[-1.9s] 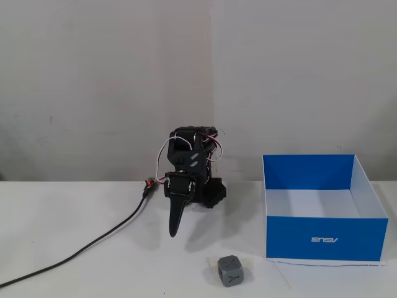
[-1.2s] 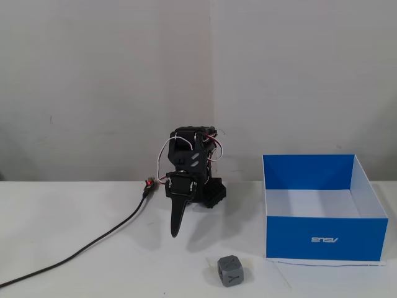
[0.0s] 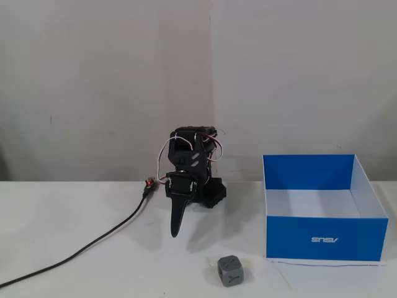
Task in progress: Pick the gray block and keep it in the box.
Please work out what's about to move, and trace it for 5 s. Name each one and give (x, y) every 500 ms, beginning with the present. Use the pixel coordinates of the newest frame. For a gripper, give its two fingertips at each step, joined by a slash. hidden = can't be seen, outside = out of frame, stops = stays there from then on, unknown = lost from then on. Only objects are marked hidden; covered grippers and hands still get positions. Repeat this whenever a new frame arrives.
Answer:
gray block: (230, 271) (230, 271) (230, 271) (230, 271) (230, 271) (230, 271) (230, 271) (230, 271) (230, 271) (229, 271) (236, 250)
black gripper: (174, 235)/(174, 237) (179, 236)/(179, 237) (182, 235)/(182, 237) (185, 230)/(185, 232) (190, 229)/(191, 230) (199, 230)/(203, 234) (212, 239)/(222, 248) (219, 252)/(233, 266) (222, 261)/(235, 274) (224, 271)/(237, 283) (231, 252)/(246, 263)

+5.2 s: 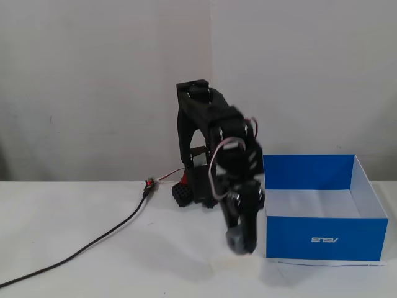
gray block: (239, 240) (281, 185) (304, 165) (323, 170) (317, 207) stops
black gripper: (234, 241)/(250, 253) (271, 186)/(295, 193) (295, 171)/(319, 170) (310, 168)/(341, 162) (305, 174)/(335, 168) (248, 189)/(256, 188) (185, 212)/(186, 213) (171, 222)/(171, 223) (170, 229)/(170, 230) (170, 234)/(170, 235) (172, 235)/(172, 236)

